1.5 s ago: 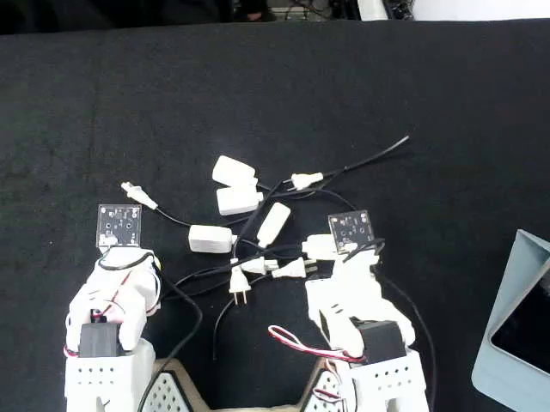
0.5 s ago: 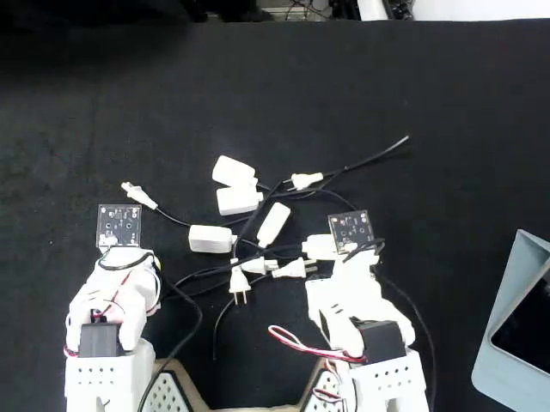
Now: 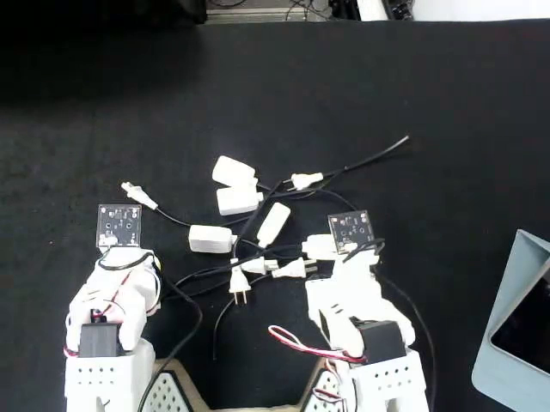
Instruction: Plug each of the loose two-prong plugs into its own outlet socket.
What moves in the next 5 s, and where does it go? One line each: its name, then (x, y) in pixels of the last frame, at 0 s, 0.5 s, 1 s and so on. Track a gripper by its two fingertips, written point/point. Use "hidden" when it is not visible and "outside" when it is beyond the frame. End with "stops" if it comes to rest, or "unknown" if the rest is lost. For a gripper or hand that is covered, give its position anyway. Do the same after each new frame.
white two-prong plug with black cord: (238, 282) (238, 282) (238, 282) (238, 282) (238, 282) (238, 282) (237, 282) (233, 286) (230, 281) stops
left gripper: (134, 268)/(127, 268) (126, 267)/(119, 268) (118, 267)/(111, 268) (110, 266)/(103, 268) stops
right gripper: (334, 273)/(341, 271) (336, 271)/(343, 269) (338, 269)/(345, 266) (340, 267)/(347, 264) (333, 257)/(341, 251) (290, 259)/(304, 245) (280, 275)/(293, 256) (277, 281)/(290, 262) (277, 275)/(291, 257) (281, 293)/(296, 275) (278, 298)/(293, 280)

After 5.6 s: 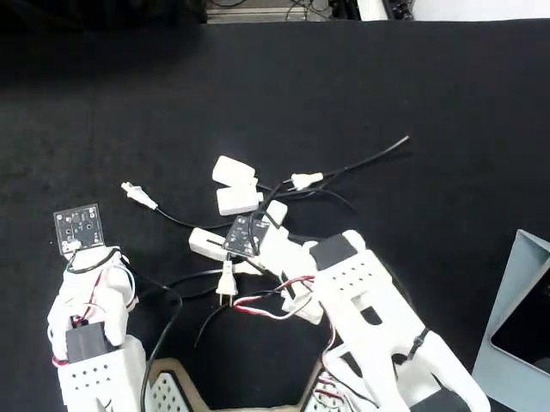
left gripper: (109, 266)/(102, 268) (109, 266)/(102, 268) (109, 266)/(102, 268) (109, 266)/(102, 268) (109, 266)/(102, 268) (108, 265)/(102, 266) (107, 261)/(100, 263) (107, 261)/(100, 263) (107, 261)/(100, 263) (106, 259)/(99, 261) (103, 252)/(96, 254)
right gripper: (286, 300)/(300, 282) (288, 304)/(302, 286) (292, 312)/(305, 294) (291, 312)/(304, 294) (292, 312)/(304, 295) (294, 313)/(305, 297) (299, 315)/(308, 301) (299, 315)/(307, 303) (299, 314)/(306, 302) (296, 309)/(304, 297) (287, 289)/(295, 278)

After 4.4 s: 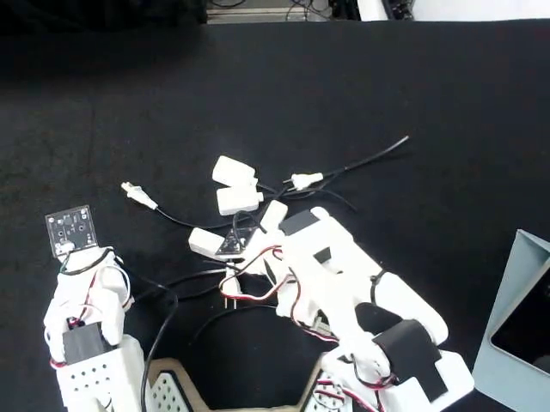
white two-prong plug with black cord: hidden hidden hidden (265, 222) (245, 230) (227, 241) hidden (285, 226) (295, 222) stops
left gripper: (107, 261)/(100, 263) (104, 253)/(97, 255) (101, 246)/(94, 248) (92, 216)/(86, 217) (133, 185)/(127, 186) (205, 189)/(199, 188) (210, 198)/(203, 197) (140, 201)/(134, 200) (187, 250)/(179, 248) (207, 263)/(203, 241) (218, 264)/(212, 236)
right gripper: (298, 313)/(306, 301) (289, 293)/(297, 282) (280, 273)/(288, 263) (268, 244)/(278, 234) (242, 238)/(253, 228) (224, 249)/(234, 239) (239, 248)/(249, 238) (277, 233)/(290, 225) (288, 227)/(302, 220) stops

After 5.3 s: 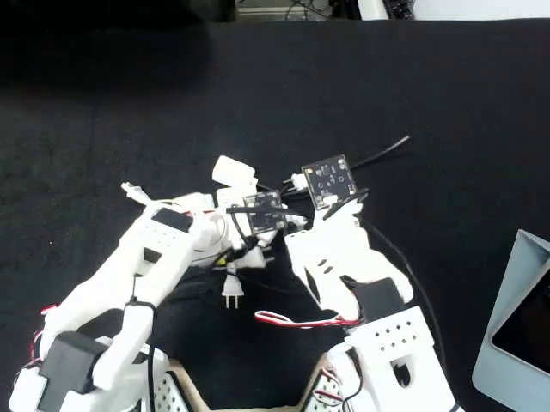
white two-prong plug with black cord: (297, 221) (297, 221) (297, 221) (297, 222) (297, 222) (297, 222) (297, 222) (297, 222) (297, 222) (297, 222) (256, 227)
white two-prong plug with black cord: (232, 285) (232, 284) (232, 283) (232, 283) (232, 283) (233, 280) (235, 269) (240, 264) stops
left gripper: (223, 264)/(217, 235) (199, 262)/(194, 231) (186, 254)/(178, 225) (181, 248)/(170, 221) (177, 250)/(169, 221) (179, 249)/(173, 220) (175, 237)/(168, 210) (159, 225)/(151, 202) (182, 247)/(166, 224) (199, 249)/(174, 230) (134, 227)/(120, 220)
right gripper: (290, 227)/(303, 220) (290, 227)/(303, 220) (290, 227)/(303, 220) (290, 227)/(303, 220) (290, 227)/(303, 220) (290, 227)/(303, 221) (290, 227)/(303, 221) (290, 227)/(303, 221) (290, 227)/(303, 221) (290, 227)/(303, 221) (251, 235)/(262, 226)

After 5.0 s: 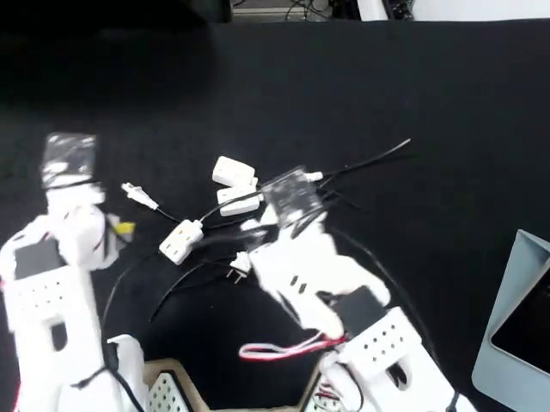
white two-prong plug with black cord: (256, 227) (208, 247) (185, 246) (171, 245) hidden hidden hidden hidden hidden hidden hidden
left gripper: (134, 227)/(120, 220) (109, 237)/(104, 239) (101, 240)/(96, 243) (96, 241)/(91, 245) stops
right gripper: (251, 235)/(262, 226) (204, 255)/(213, 244) (182, 252)/(191, 241) (170, 250)/(179, 239) (172, 247)/(181, 236) (173, 245)/(181, 234) (168, 243)/(177, 232) (170, 245)/(179, 234) stops

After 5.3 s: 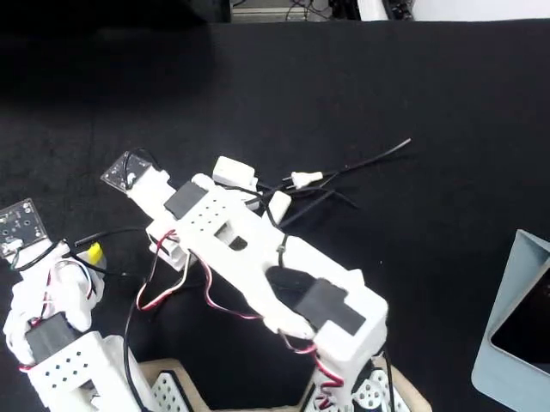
white two-prong plug with black cord: hidden hidden (242, 264) (242, 264) (242, 264) (242, 264) (240, 266) (234, 271) (229, 267) stops
white two-prong plug with black cord: (304, 179) (304, 179) (304, 179) hidden hidden hidden hidden (309, 148) stops
right gripper: (174, 245)/(182, 233) (173, 241)/(182, 230) (170, 219)/(179, 208) (217, 167)/(227, 160) (264, 116)/(276, 112) (258, 133)/(283, 125) (260, 205)/(280, 195) (243, 250)/(260, 238) (240, 243)/(260, 231) (247, 264)/(264, 248) (241, 270)/(254, 251)

